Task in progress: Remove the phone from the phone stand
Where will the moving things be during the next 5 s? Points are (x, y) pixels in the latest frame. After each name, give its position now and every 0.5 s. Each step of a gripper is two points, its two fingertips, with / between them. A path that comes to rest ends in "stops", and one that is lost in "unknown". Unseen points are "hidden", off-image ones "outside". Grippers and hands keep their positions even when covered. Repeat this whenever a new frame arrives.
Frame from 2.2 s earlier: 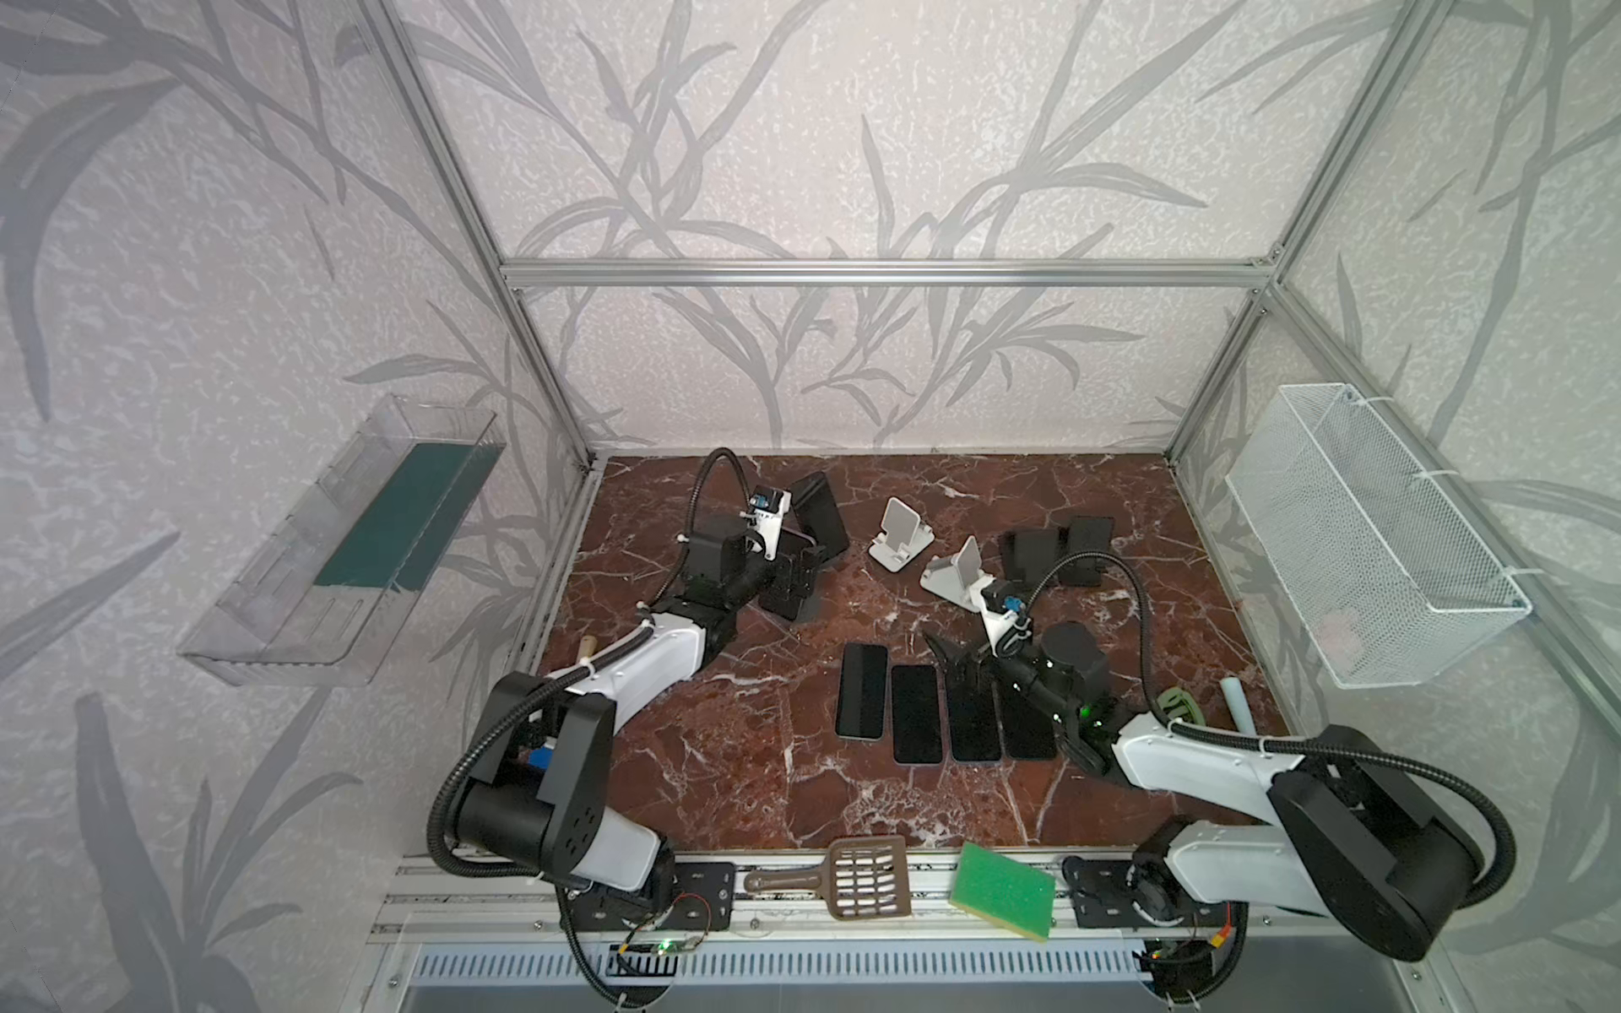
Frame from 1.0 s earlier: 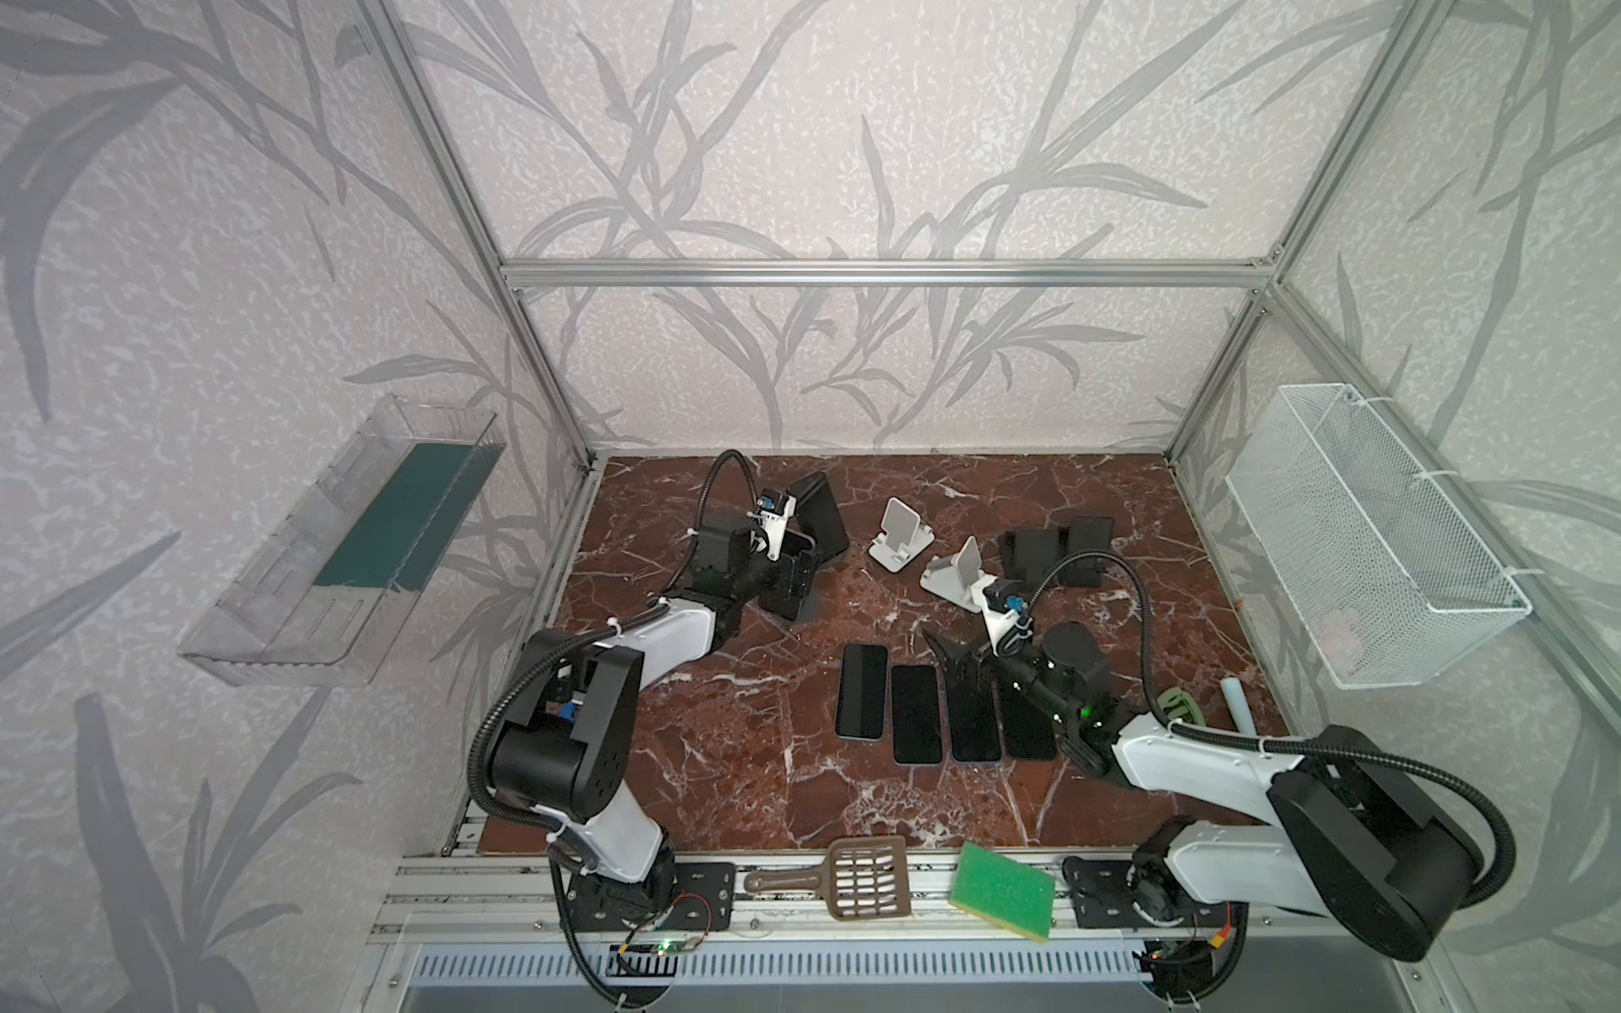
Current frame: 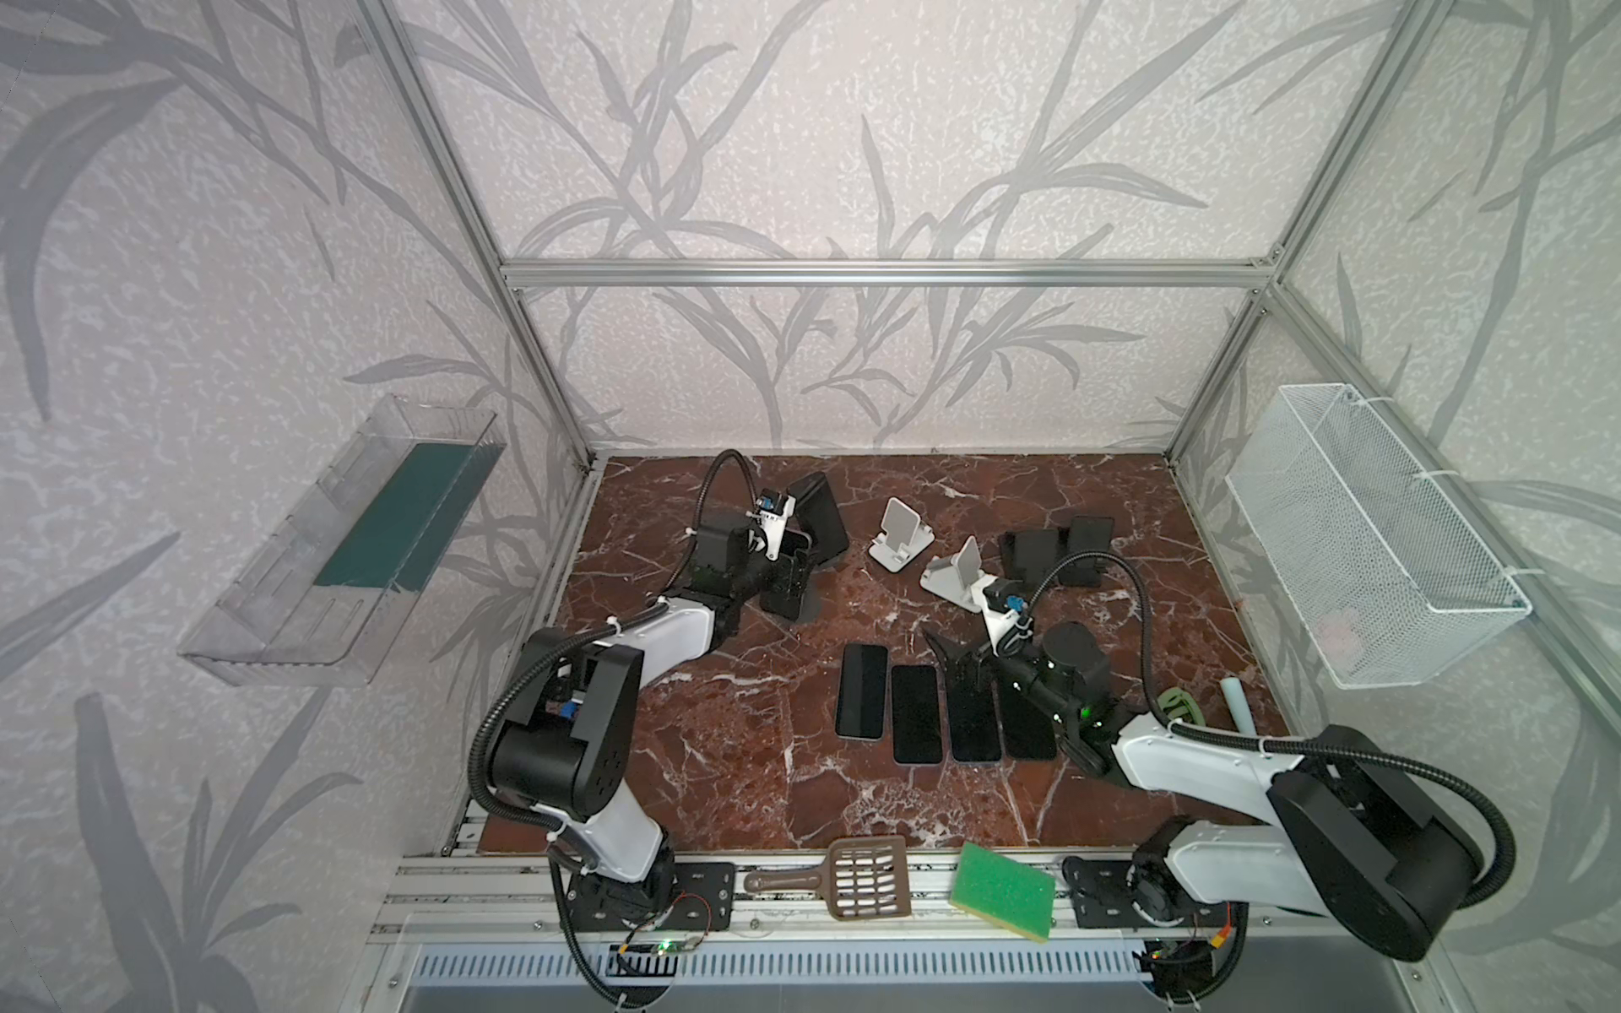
black phone: (788, 580) (786, 575) (783, 562) (779, 580) (792, 658) (795, 700) stops
left gripper: (770, 560)/(808, 572) (768, 555)/(807, 567) (763, 544)/(804, 552) (758, 566)/(803, 568) (770, 635)/(819, 637) (771, 674)/(823, 675) (774, 684)/(827, 688) stops

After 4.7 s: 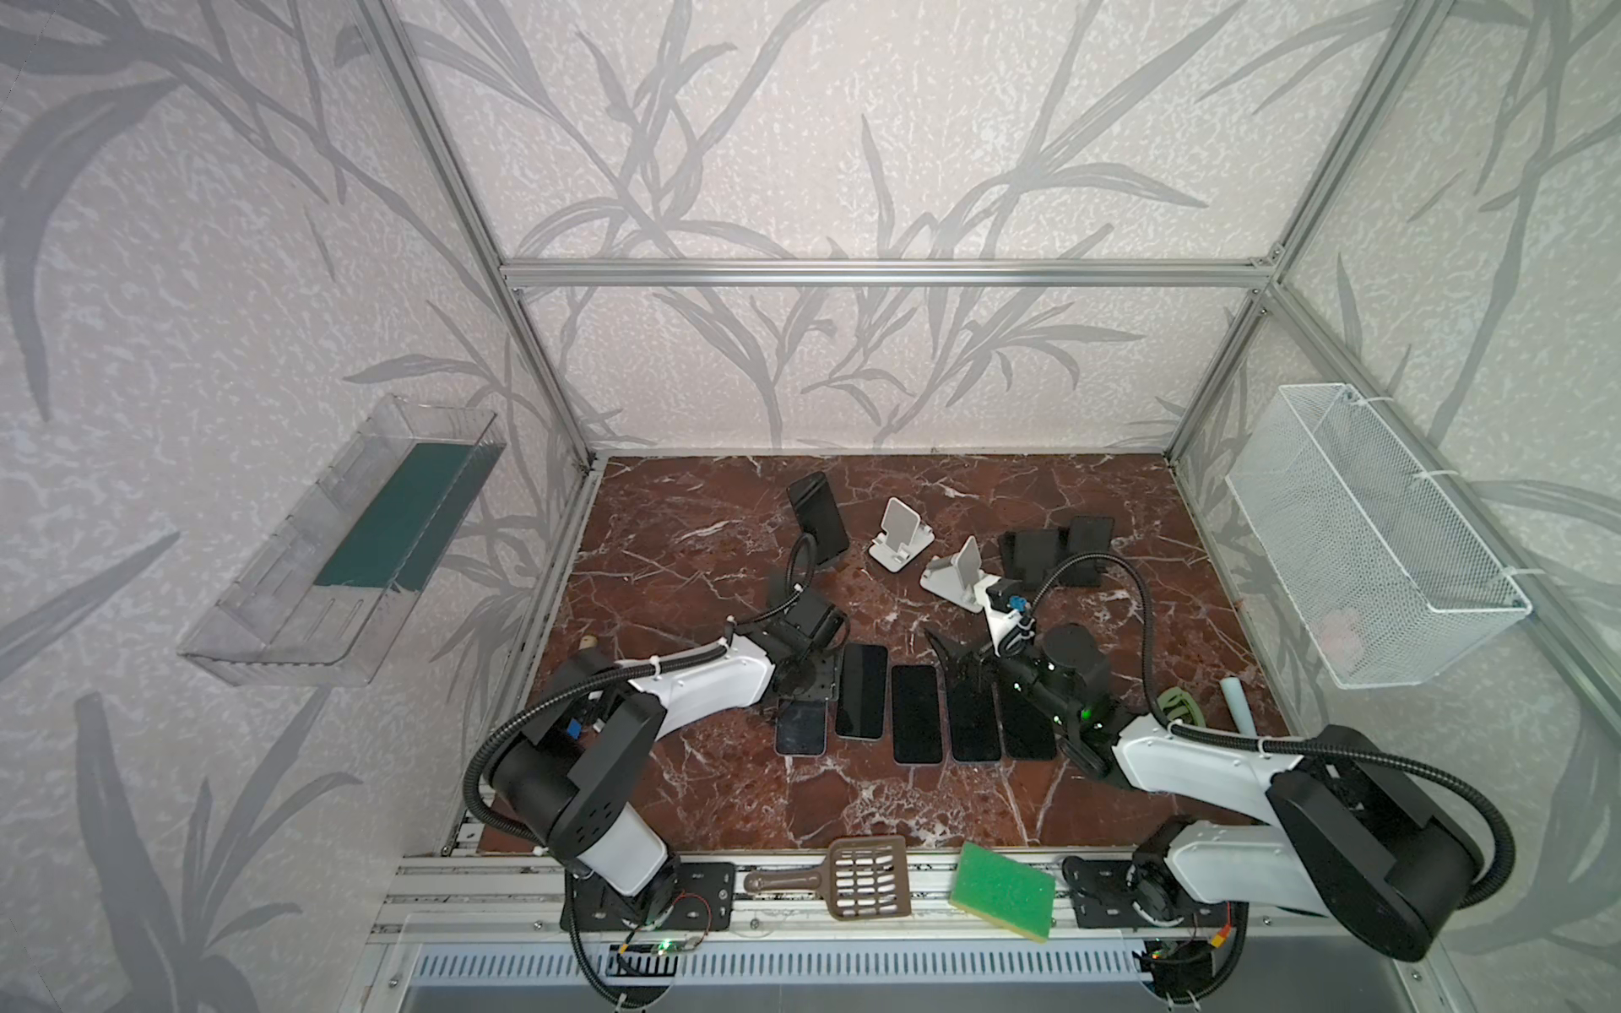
dark grey phone stand: (790, 598) (790, 598) (790, 598) (790, 598) (790, 598) hidden (790, 598) (790, 598) (789, 597) (784, 589) (763, 565)
left gripper: (778, 691)/(833, 696) (778, 688)/(831, 693) (778, 686)/(832, 691) (777, 683)/(834, 688) (776, 674)/(836, 679) (780, 641)/(836, 643) (760, 570)/(805, 586) (770, 583)/(812, 599) (775, 588)/(805, 604) (778, 581)/(797, 591) (758, 558)/(776, 563)

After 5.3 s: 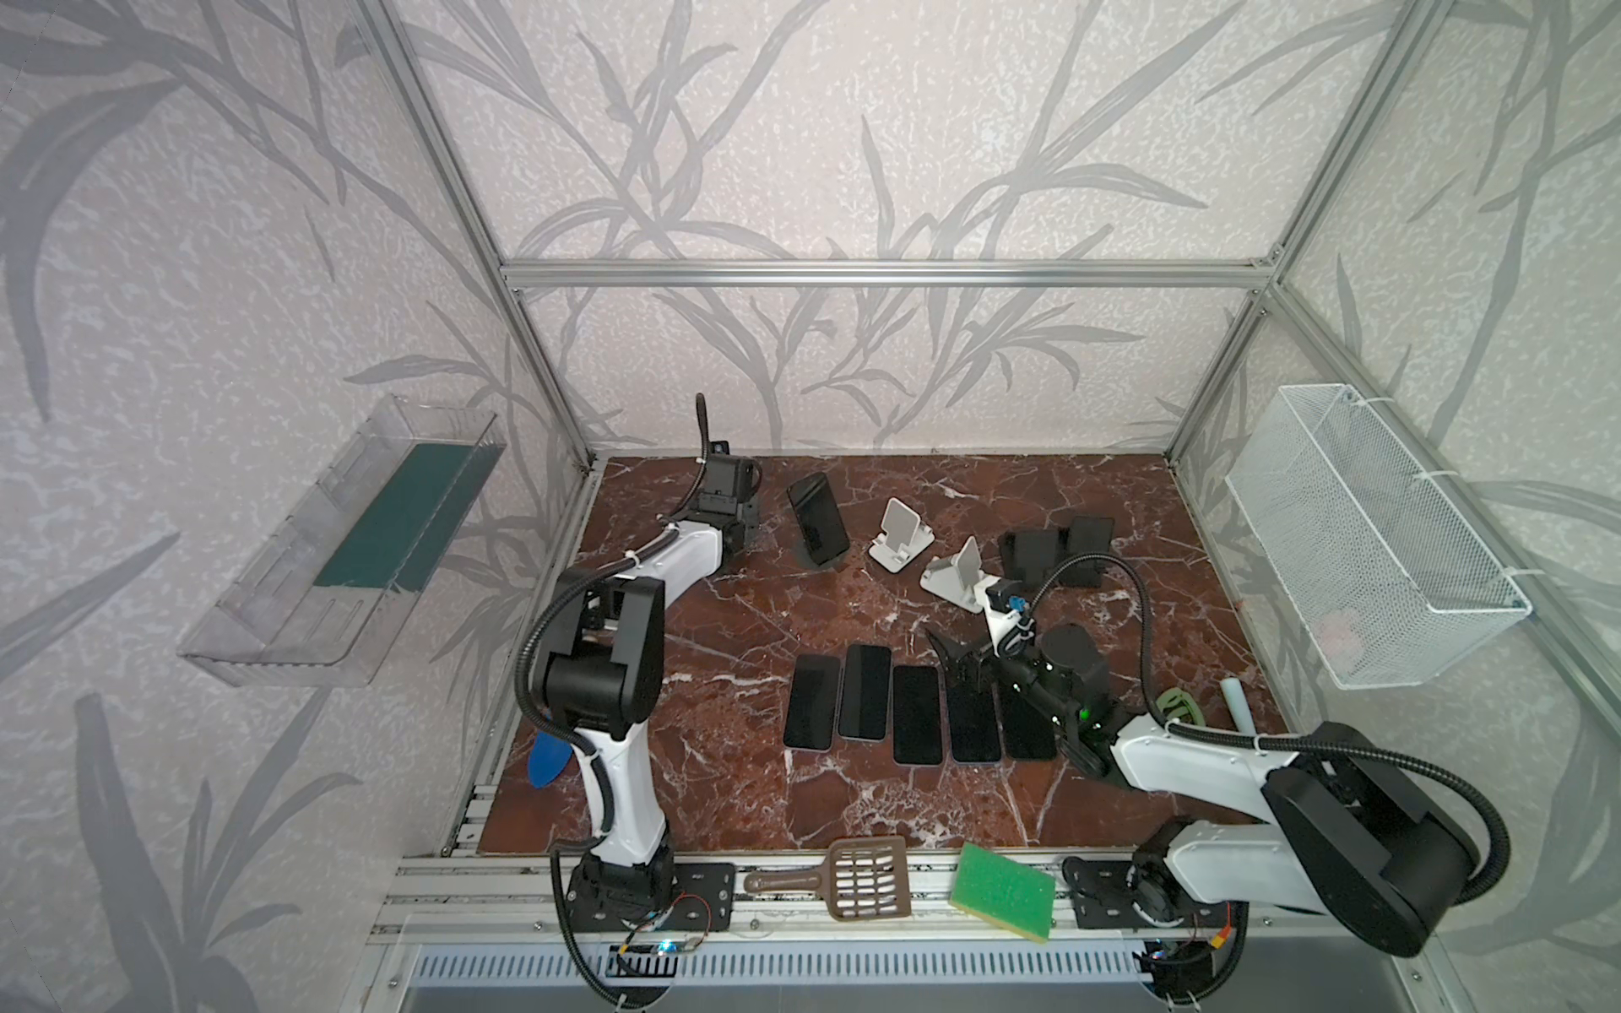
left gripper: (732, 532)/(750, 534) (725, 534)/(744, 536) (714, 528)/(748, 531) (702, 496)/(747, 496) (724, 593)/(775, 600) stops
right gripper: (927, 636)/(973, 615) (927, 636)/(973, 615) (924, 630)/(970, 608) (879, 560)/(922, 537) (810, 539)/(848, 517) (788, 519)/(833, 501) stops

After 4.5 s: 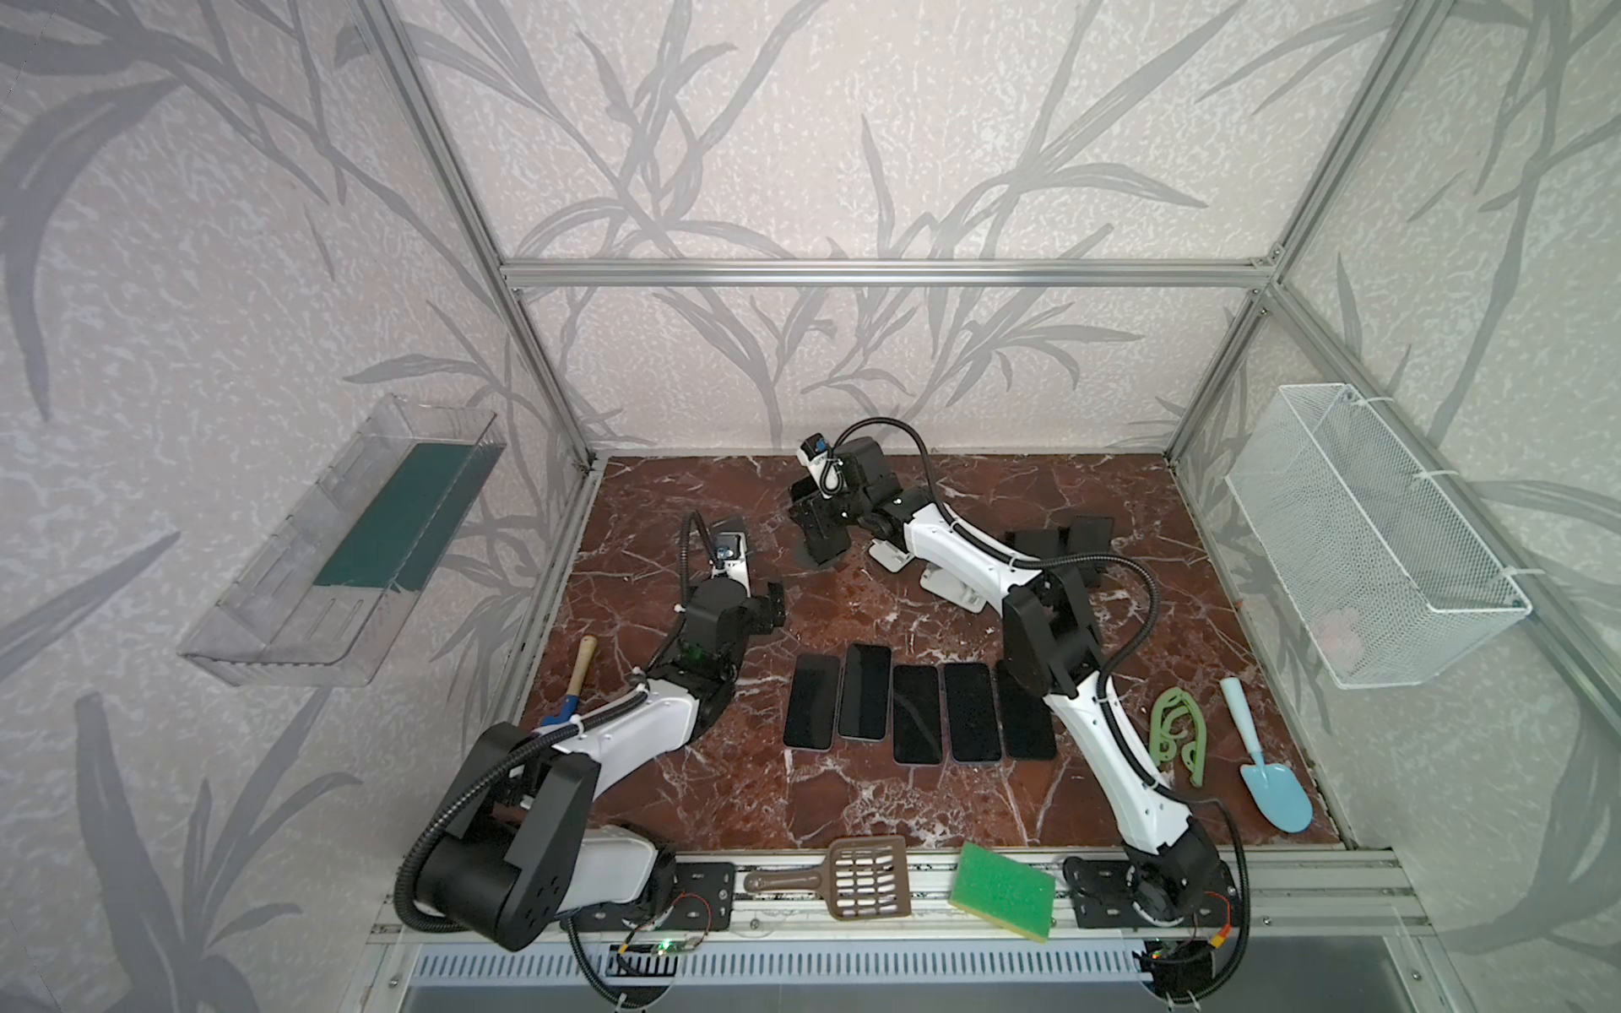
black phone: (818, 517) (820, 511) (847, 518) (898, 543) (971, 597) (1043, 650) (1079, 681) (1073, 686) (1065, 687) (1078, 664) (1060, 669)
right gripper: (793, 514)/(836, 501) (795, 509)/(838, 496) (820, 516)/(865, 502) (870, 540)/(917, 526) (941, 589)/(992, 578) (1013, 637)/(1067, 630) (1049, 666)/(1105, 661) (1043, 671)/(1101, 666) (1037, 669)/(1093, 667) (1050, 646)/(1105, 643) (1030, 652)/(1085, 646)

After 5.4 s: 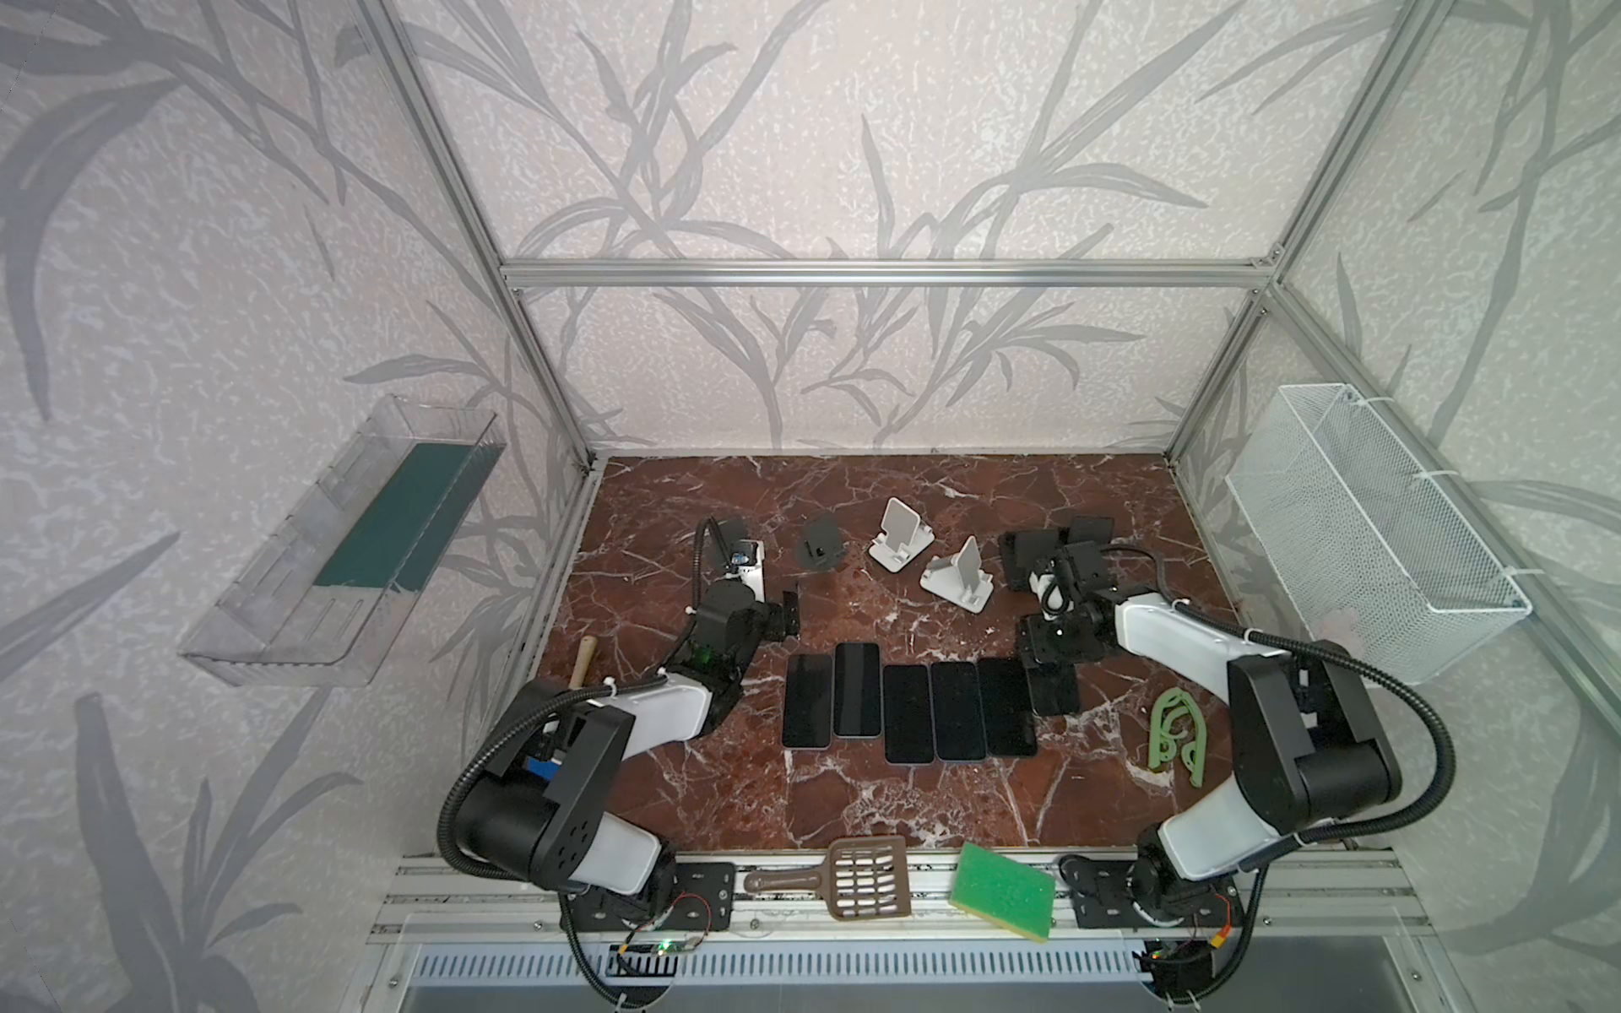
left gripper: (742, 605)/(795, 613) (742, 605)/(795, 613) (742, 605)/(795, 613) (742, 605)/(795, 613) (742, 604)/(795, 612) (742, 603)/(795, 610) (742, 603)/(795, 610) (742, 603)/(795, 610) (742, 603)/(795, 610) (727, 603)/(781, 610) (702, 605)/(757, 608)
right gripper: (1021, 653)/(1074, 648) (1023, 653)/(1077, 648) (1023, 658)/(1079, 653) (1026, 660)/(1082, 655) (1030, 662)/(1085, 657) (1031, 666)/(1087, 661) (1029, 670)/(1087, 665) (1027, 673)/(1087, 668) (1024, 675)/(1087, 670) (1031, 663)/(1096, 659) (1043, 641)/(1108, 638)

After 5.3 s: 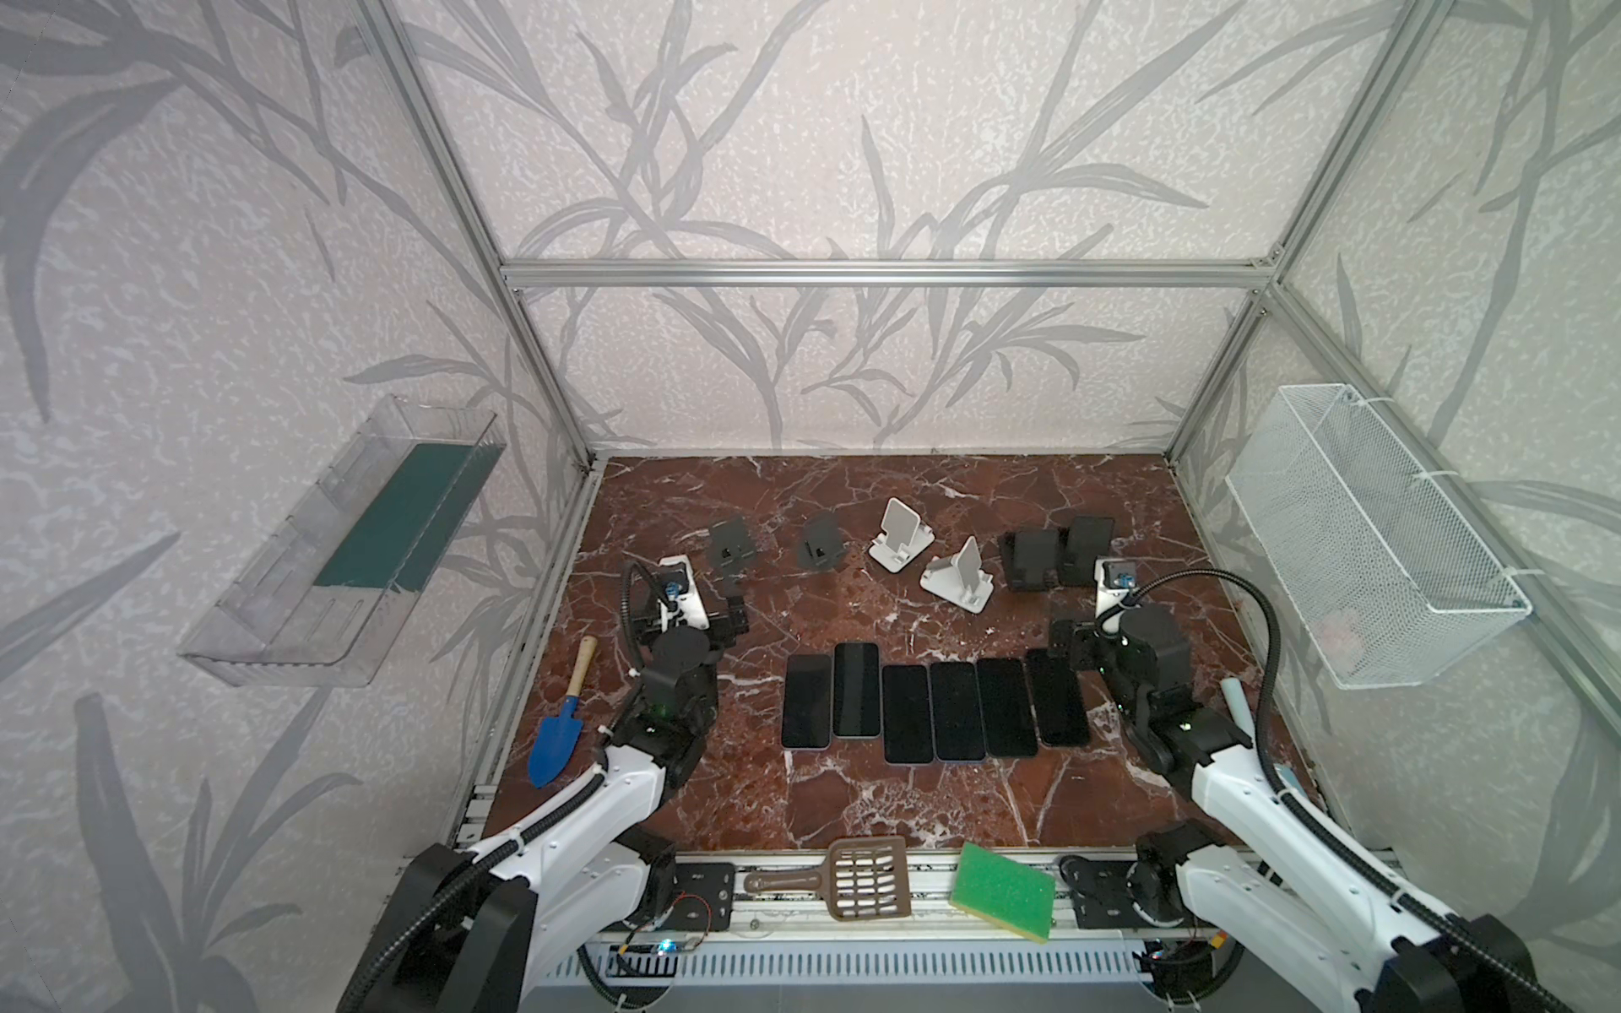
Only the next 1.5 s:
left gripper: (686, 605)/(742, 608) (614, 634)/(670, 622) (622, 620)/(698, 615) (624, 592)/(700, 592)

